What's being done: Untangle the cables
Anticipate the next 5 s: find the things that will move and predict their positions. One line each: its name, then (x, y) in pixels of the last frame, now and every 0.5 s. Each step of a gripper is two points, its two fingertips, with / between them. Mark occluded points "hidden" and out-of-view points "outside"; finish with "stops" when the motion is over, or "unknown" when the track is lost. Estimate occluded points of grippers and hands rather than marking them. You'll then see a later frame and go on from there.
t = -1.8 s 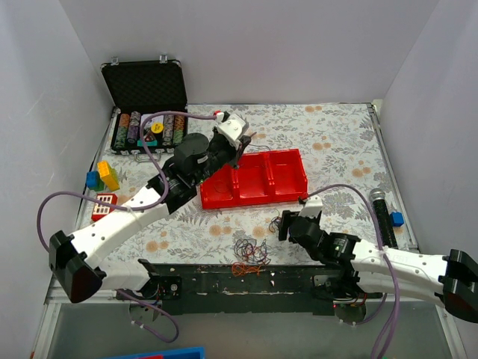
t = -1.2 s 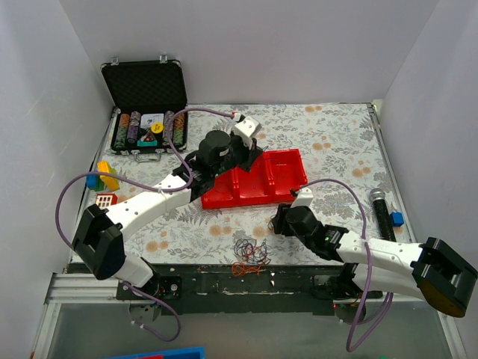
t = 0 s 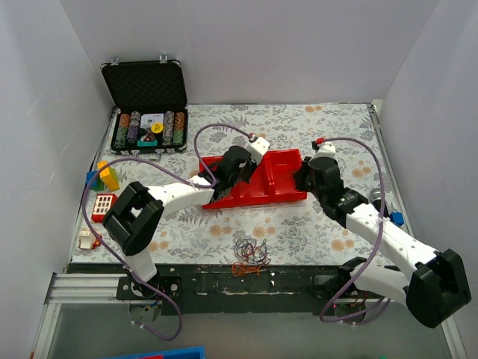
thin purple cable: (249, 250) (249, 250) (249, 250) (249, 250) (249, 250) (250, 249) (251, 247) (252, 240) (252, 228) (248, 223) (244, 223)
thin black cable: (252, 251) (252, 251) (252, 251) (252, 251) (252, 251) (253, 250) (254, 249) (256, 244) (257, 235) (253, 230) (250, 228)
robot's left gripper: (251, 163)/(252, 164) (247, 168)/(260, 181) (245, 162)/(262, 184) (243, 196)/(251, 223) (248, 221)/(248, 243) (253, 231)/(253, 244) (251, 240)/(250, 241) (259, 220)/(259, 221) (255, 204)/(256, 205) (246, 200)/(247, 201) (242, 202)/(243, 203)
robot's right gripper: (295, 174)/(295, 174) (287, 168)/(287, 168) (282, 162)/(292, 162) (287, 171)/(300, 171) (281, 222)/(290, 220) (281, 222)/(288, 220) (281, 222)/(286, 220) (274, 229)/(285, 226) (272, 227)/(283, 223) (265, 234)/(276, 229) (256, 235)/(266, 231)

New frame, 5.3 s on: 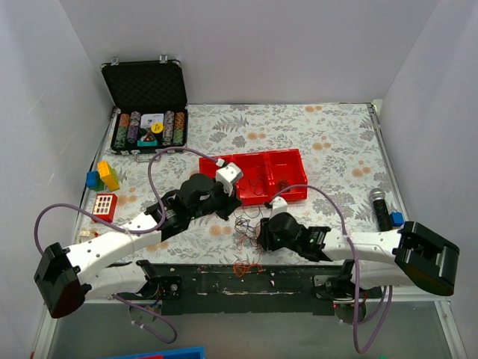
thin purple cable: (243, 223) (250, 196) (252, 163) (241, 140) (216, 94) (192, 93) (225, 140) (233, 134) (244, 140) (255, 135) (256, 148)
thin black cable: (249, 227) (247, 236) (256, 238) (258, 237) (264, 239) (269, 241) (267, 243) (260, 244) stops
robot's left gripper: (241, 201)/(242, 202) (246, 162)/(247, 164) (243, 104)/(244, 105) (220, 50)/(222, 52) outside outside (227, 73)/(229, 75) (241, 83)/(243, 84) (244, 83)/(246, 85) (243, 76)/(245, 77) (256, 105)/(257, 106)
robot's right gripper: (258, 239)/(263, 237) (257, 246)/(259, 245) (264, 252)/(267, 251) (265, 252)/(265, 252) (267, 255)/(267, 255) (268, 255)/(268, 255) (270, 245)/(283, 244) (281, 235)/(291, 235) (284, 236)/(295, 236) stops

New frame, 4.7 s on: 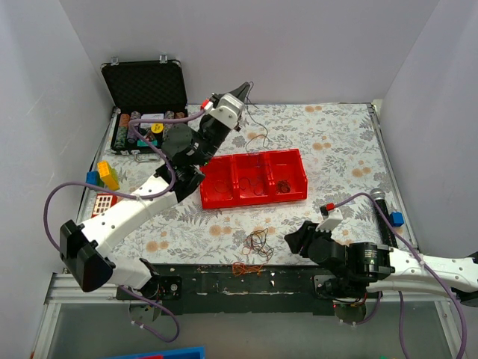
thin purple cable: (256, 136) (255, 155) (254, 175) hidden (251, 183) stops
thin black cable: (258, 244) (258, 244) (258, 244) (258, 244) (258, 244) (258, 244) (258, 244) (258, 243) (260, 237) (265, 234) (272, 230)
thin orange cable: (249, 261) (249, 261) (249, 261) (249, 261) (249, 261) (249, 261) (249, 261) (249, 261) (251, 259) (255, 254) (255, 252)
robot's left gripper: (248, 83)/(250, 85) (257, 109)/(259, 110) (249, 145)/(250, 146) (251, 158)/(252, 159) (255, 155)/(266, 177) (250, 133)/(267, 158) (241, 208)/(246, 234) (237, 225)/(238, 251) (239, 252)/(233, 272) (247, 248)/(247, 250) (252, 228)/(256, 252)
robot's right gripper: (286, 236)/(296, 237) (289, 237)/(299, 237) (292, 237)/(301, 238) (292, 236)/(302, 238) (295, 237)/(304, 238) (291, 235)/(302, 236) (274, 239)/(285, 238) (262, 242)/(271, 240) (265, 242)/(265, 242) (272, 234)/(272, 234) (270, 232)/(270, 232)

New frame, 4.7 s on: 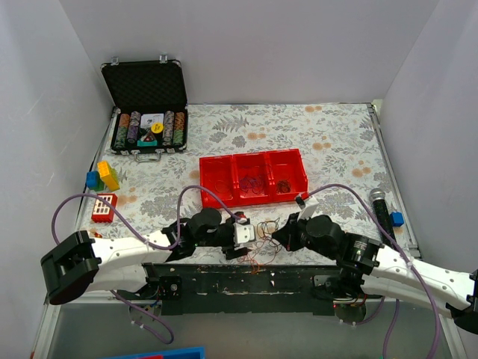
thin black cable: (268, 234) (276, 227) (284, 220) (295, 213) hidden (294, 169) (285, 177) stops
thin orange cable: (257, 252) (254, 253) (251, 253) (249, 252) (251, 248) (251, 239) (248, 214) (240, 193) (232, 191) (224, 188) (221, 188)
robot's left gripper: (250, 229)/(252, 250) (255, 229)/(259, 247) (253, 228)/(253, 230) (240, 229)/(241, 231) (250, 218)/(250, 220) (253, 208)/(253, 210) (254, 180)/(254, 182) (233, 135)/(234, 136) (216, 132)/(217, 132) (217, 142)/(219, 143) (216, 165)/(217, 166)
robot's right gripper: (273, 234)/(273, 234) (267, 228)/(267, 228) (275, 224)/(275, 224) (306, 206)/(306, 206) (301, 179)/(301, 179) (294, 156)/(294, 156) (279, 163)/(299, 162) (291, 157)/(312, 157) (297, 168)/(318, 168) (297, 172)/(318, 172) (298, 171)/(319, 172)

